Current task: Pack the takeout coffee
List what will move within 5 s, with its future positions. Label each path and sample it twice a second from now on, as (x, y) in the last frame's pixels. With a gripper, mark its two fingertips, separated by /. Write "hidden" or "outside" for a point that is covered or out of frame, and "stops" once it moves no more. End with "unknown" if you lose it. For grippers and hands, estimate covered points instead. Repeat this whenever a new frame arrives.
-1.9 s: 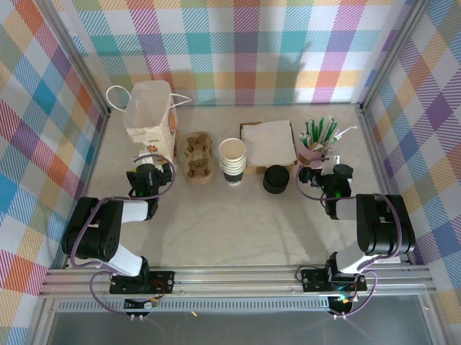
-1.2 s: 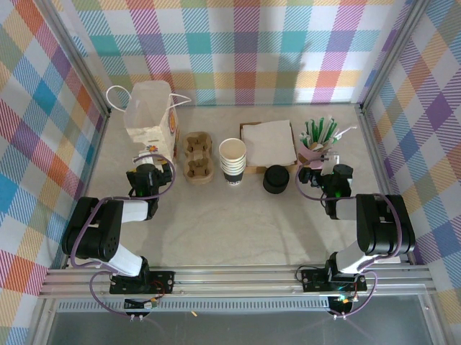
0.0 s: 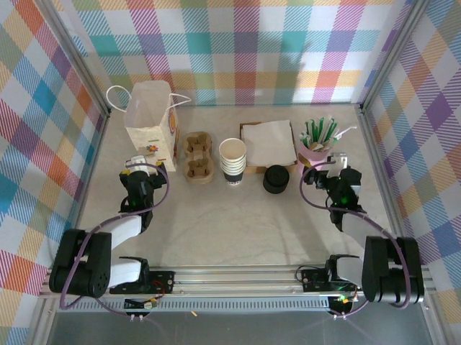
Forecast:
robot's left gripper: (131, 169)/(157, 164) (141, 168)/(163, 165) (176, 155)/(195, 155) (189, 126)/(208, 124) (196, 113)/(210, 109) (211, 143)/(221, 141) (215, 147)/(223, 146) (216, 147)/(223, 146) (217, 150)/(223, 149) stops
robot's right gripper: (309, 165)/(333, 164) (321, 177)/(339, 183) (313, 187)/(330, 197) (318, 179)/(335, 186) (310, 175)/(323, 181) (302, 174)/(309, 178) (301, 175)/(308, 179) (299, 174)/(306, 179) stops

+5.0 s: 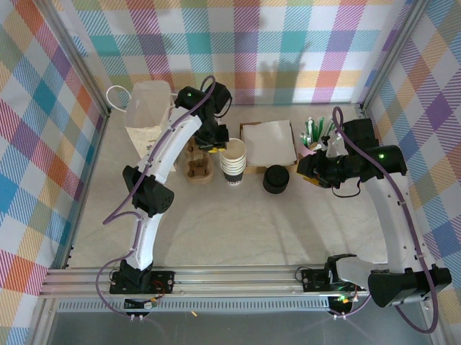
paper coffee cup: (233, 156) (233, 156) (233, 156) (233, 156) (233, 157) (233, 157) (232, 156) (233, 153) (233, 147) (229, 139) (225, 131)
robot's left gripper: (216, 150)/(220, 150) (216, 150)/(219, 150) (217, 152)/(220, 151) (218, 152)/(220, 152) (219, 152)/(219, 152) (219, 151)/(219, 151) (218, 150)/(218, 150) (219, 149)/(219, 149) (218, 144)/(218, 144) (215, 137)/(215, 137) (209, 131)/(209, 131)
robot's right gripper: (297, 172)/(304, 177) (296, 171)/(304, 176) (296, 171)/(304, 176) (296, 172)/(304, 177) (296, 171)/(304, 177) (296, 171)/(304, 177) (296, 171)/(304, 177) (296, 171)/(304, 177) (296, 171)/(304, 177) (298, 169)/(306, 174) (301, 161)/(309, 166)

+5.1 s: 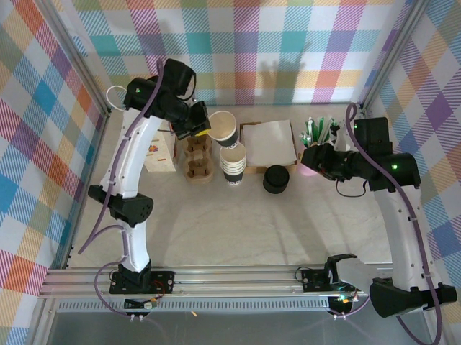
paper coffee cup: (224, 129) (223, 140) (221, 150) (224, 164) (233, 183) (242, 202) (245, 208) (245, 211) (246, 210) (246, 204) (243, 202)
robot's left gripper: (206, 130)/(206, 130) (197, 130)/(197, 130) (193, 142)/(193, 142) (207, 172)/(207, 172) (221, 200)/(221, 200) (230, 202)/(230, 202) (229, 206)/(229, 206) (232, 207)/(232, 207) (233, 205)/(233, 205) (233, 200)/(233, 200) (228, 198)/(235, 197)
robot's right gripper: (301, 159)/(309, 164) (298, 155)/(306, 160) (285, 157)/(297, 160) (282, 153)/(296, 156) (296, 170)/(309, 171) (279, 174)/(291, 174) (274, 175)/(286, 175) stops

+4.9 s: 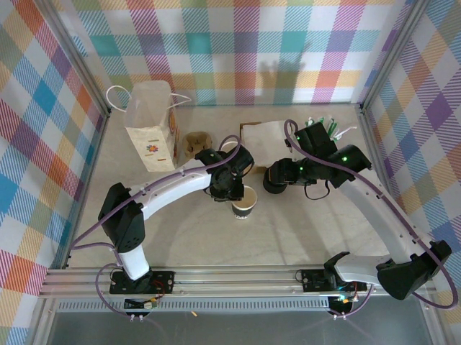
robot's left gripper: (229, 198)/(235, 198) (221, 192)/(233, 192) (212, 175)/(225, 174) (179, 149)/(206, 146) (193, 140)/(219, 146) (207, 158)/(229, 168) (204, 168)/(226, 178) stops
robot's right gripper: (273, 176)/(286, 176) (273, 166)/(297, 163) (279, 160)/(307, 154) (275, 171)/(295, 163) (281, 179)/(299, 169) (276, 185)/(296, 171) (278, 181)/(296, 168) (275, 182)/(292, 171) (273, 182)/(289, 171) stops

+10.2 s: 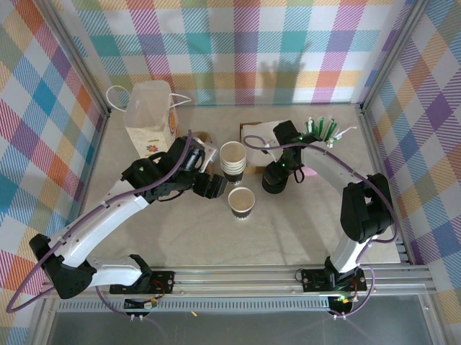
paper coffee cup: (241, 203) (241, 203) (241, 203) (241, 203) (241, 204) (241, 204) (241, 204) (238, 205) (231, 206) (225, 206) (225, 206)
black cup lid: (275, 175) (276, 173) (274, 173) (264, 179) (248, 190) stops
robot's left gripper: (199, 171)/(221, 182) (199, 171)/(221, 182) (200, 171)/(222, 182) (198, 174)/(220, 183) (195, 177)/(218, 181) (188, 180)/(210, 183) (180, 188)/(202, 189) (171, 193)/(194, 193) (165, 198)/(188, 197) (162, 199)/(185, 198) (158, 202)/(182, 201)
robot's right gripper: (271, 178)/(283, 169) (273, 174)/(286, 167) (273, 173)/(287, 168) (272, 172)/(286, 168) (270, 172)/(285, 168) (257, 183)/(269, 179) (249, 198)/(261, 196) (241, 200)/(252, 200) (232, 205)/(244, 205) (229, 201)/(241, 199) (246, 195)/(254, 189)

